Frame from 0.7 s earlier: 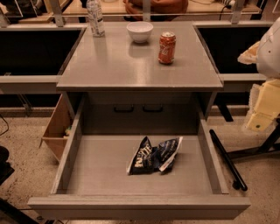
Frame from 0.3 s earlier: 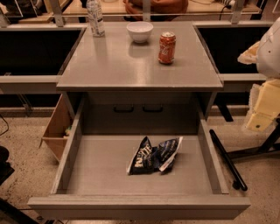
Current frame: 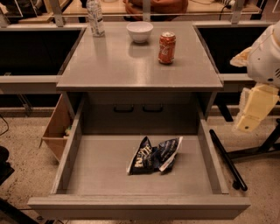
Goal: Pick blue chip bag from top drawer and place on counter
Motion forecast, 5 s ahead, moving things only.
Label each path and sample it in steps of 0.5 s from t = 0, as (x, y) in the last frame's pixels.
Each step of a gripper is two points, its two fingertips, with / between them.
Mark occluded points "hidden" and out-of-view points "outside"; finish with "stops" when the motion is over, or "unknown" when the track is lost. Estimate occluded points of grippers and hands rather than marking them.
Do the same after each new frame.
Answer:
blue chip bag: (154, 157) (154, 157) (154, 157) (154, 157) (154, 157) (154, 159) (157, 154) (161, 137) (162, 101) (160, 66) (157, 56)
robot gripper: (240, 131)/(231, 63) (199, 144)/(197, 81) (170, 155)/(171, 101) (152, 163)/(155, 119) (146, 168)/(148, 134) (147, 170)/(148, 151) (148, 163)/(149, 151) (150, 144)/(151, 133) (150, 108)/(151, 94) (147, 75)/(148, 58) (143, 65)/(145, 47)

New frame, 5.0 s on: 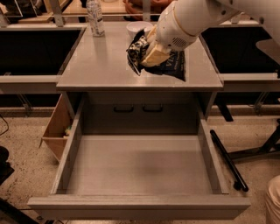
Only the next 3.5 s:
blue chip bag: (157, 56) (137, 45) (117, 41) (103, 42) (101, 48) (98, 53) (95, 58) (94, 61)
robot gripper: (143, 65)/(145, 47) (126, 52)/(127, 38) (107, 46)/(108, 34) (93, 46)/(95, 36) (91, 53)/(93, 42) (91, 58)/(94, 36) (91, 63)/(96, 30) (91, 67)/(97, 26)

